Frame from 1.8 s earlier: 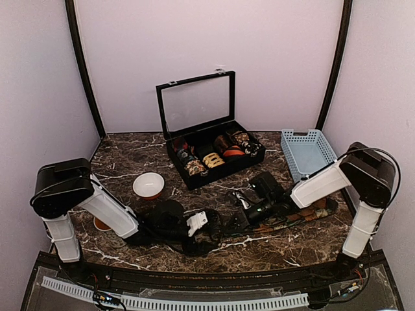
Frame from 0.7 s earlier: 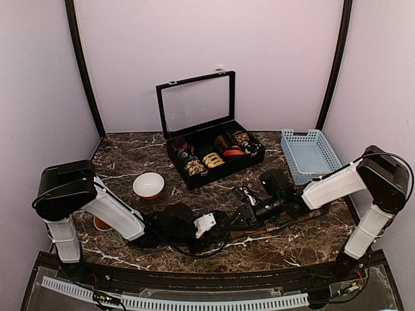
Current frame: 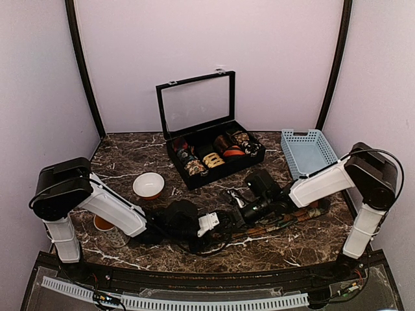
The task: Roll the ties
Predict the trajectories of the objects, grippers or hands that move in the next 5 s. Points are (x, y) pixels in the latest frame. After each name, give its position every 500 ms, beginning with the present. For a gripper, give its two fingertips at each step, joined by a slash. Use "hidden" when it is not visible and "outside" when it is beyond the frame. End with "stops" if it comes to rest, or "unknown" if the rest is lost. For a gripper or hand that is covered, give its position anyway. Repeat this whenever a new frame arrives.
orange and green patterned tie: (279, 220) (280, 220) (277, 220) (274, 222) (270, 224) (270, 224) (267, 226) (264, 228) (261, 229) (255, 230) (255, 230)
robot's left gripper: (216, 234)/(220, 244) (211, 228)/(218, 247) (228, 226)/(237, 242) (221, 232)/(224, 238) (219, 234)/(221, 240) (218, 233)/(222, 244) (218, 230)/(225, 248) (231, 230)/(237, 240) (222, 234)/(225, 239) (216, 232)/(218, 237) (213, 238)/(214, 244)
robot's right gripper: (219, 231)/(220, 231) (233, 230)/(234, 230) (235, 230)/(235, 230) (232, 227)/(238, 229) (220, 226)/(226, 228) (225, 230)/(226, 230) (237, 232)/(238, 233) (236, 232)/(237, 232) (236, 227)/(240, 228) (236, 232)/(238, 233) (234, 231)/(238, 232)

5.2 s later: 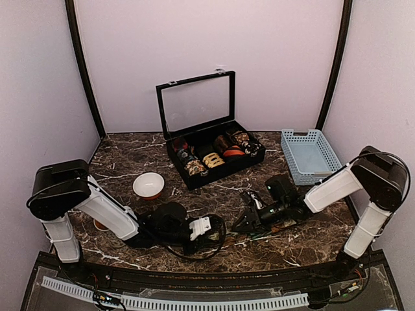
robot's left gripper: (214, 238)/(215, 244) (216, 238)/(217, 243) (216, 237)/(217, 244) (212, 231)/(218, 248) (224, 234)/(228, 242) (219, 236)/(221, 242) (220, 235)/(222, 241) (220, 235)/(223, 241) (220, 236)/(222, 241) (211, 231)/(217, 247) (225, 231)/(232, 246)
robot's right gripper: (232, 229)/(238, 231) (218, 232)/(224, 234) (221, 235)/(222, 235) (231, 237)/(231, 237) (230, 237)/(231, 237) (228, 225)/(235, 227) (220, 230)/(226, 232) (223, 233)/(232, 235) (225, 232)/(226, 232) (234, 235)/(235, 235) (233, 235)/(234, 235)

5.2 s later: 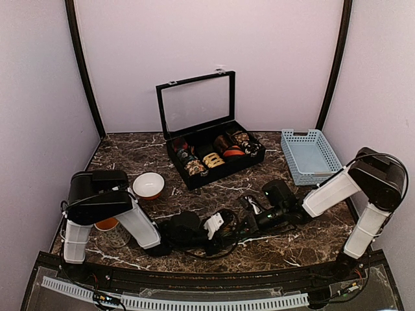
orange and green patterned tie: (254, 230) (251, 231) (250, 232) (249, 232) (249, 231) (246, 231) (243, 231) (243, 231) stops
robot's left gripper: (231, 232)/(236, 241) (222, 237)/(225, 244) (222, 237)/(225, 244) (221, 233)/(225, 246) (221, 227)/(227, 246) (234, 228)/(240, 243) (229, 234)/(232, 241) (227, 235)/(229, 242) (224, 231)/(230, 246) (222, 230)/(230, 247) (237, 229)/(244, 239)
robot's right gripper: (233, 235)/(234, 235) (229, 229)/(235, 231) (220, 235)/(224, 236) (226, 235)/(226, 236) (237, 235)/(238, 236) (239, 235)/(239, 235) (238, 229)/(243, 230) (223, 231)/(229, 232) (229, 231)/(230, 232) (240, 231)/(240, 232) (240, 231)/(240, 232)

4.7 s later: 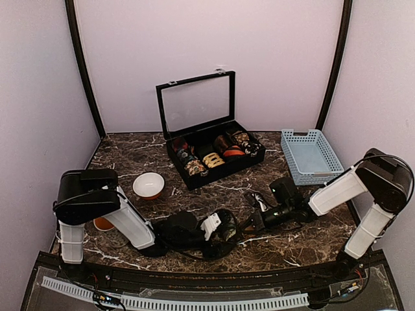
orange and green patterned tie: (241, 229) (241, 227) (239, 228) (238, 229) (237, 228) (236, 226) (236, 227) (236, 228) (235, 229) stops
robot's left gripper: (227, 230)/(236, 246) (238, 231)/(242, 238) (230, 234)/(233, 242) (229, 235)/(232, 243) (220, 230)/(227, 246) (227, 228)/(235, 243) (237, 230)/(241, 237) (226, 238)/(229, 245) (221, 232)/(224, 240) (224, 233)/(227, 241) (226, 233)/(229, 240)
robot's right gripper: (240, 232)/(241, 232) (240, 231)/(241, 231) (231, 225)/(238, 228) (229, 233)/(230, 233) (238, 231)/(238, 231) (240, 231)/(241, 232) (240, 230)/(241, 230) (240, 230)/(243, 230) (240, 234)/(242, 234) (239, 233)/(244, 234) (224, 226)/(230, 228)

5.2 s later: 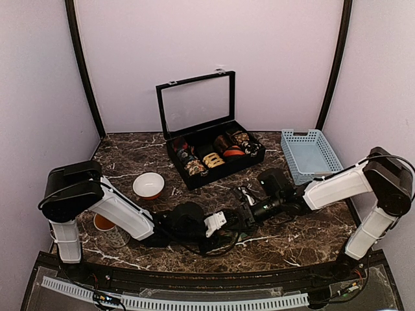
robot's left gripper: (225, 233)/(228, 241) (225, 233)/(228, 241) (224, 231)/(229, 244) (229, 227)/(236, 241) (234, 228)/(240, 238) stops
robot's right gripper: (224, 228)/(229, 229) (225, 230)/(231, 231) (228, 231)/(228, 231) (236, 229)/(237, 229) (239, 229)/(240, 229) (249, 218)/(256, 221) (244, 219)/(251, 221) (240, 226)/(246, 228) (235, 225)/(242, 226) (236, 227)/(243, 227) (235, 229)/(241, 229)

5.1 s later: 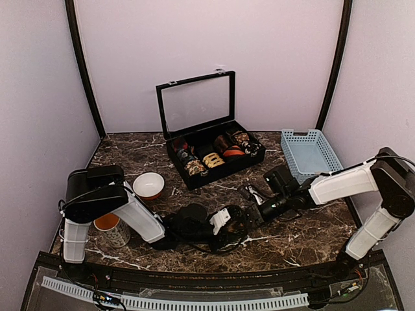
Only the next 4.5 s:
orange and green patterned tie: (235, 226) (233, 227) (232, 217) (233, 177) (226, 139) (226, 127) (204, 123) (201, 137) (200, 139) (198, 140)
robot's left gripper: (236, 230)/(239, 237) (227, 225)/(236, 242) (216, 221)/(228, 242) (195, 215)/(211, 234) (195, 197)/(214, 215) (187, 175)/(206, 187) (173, 183)/(193, 194) (170, 185)/(189, 197) stops
robot's right gripper: (235, 228)/(239, 228) (236, 226)/(237, 226) (238, 224)/(239, 224) (240, 179)/(241, 179) (231, 139)/(233, 139) (232, 126)/(234, 126) (208, 121)/(209, 121) (203, 137)/(205, 136) (202, 139)/(203, 139) (202, 143)/(203, 143)

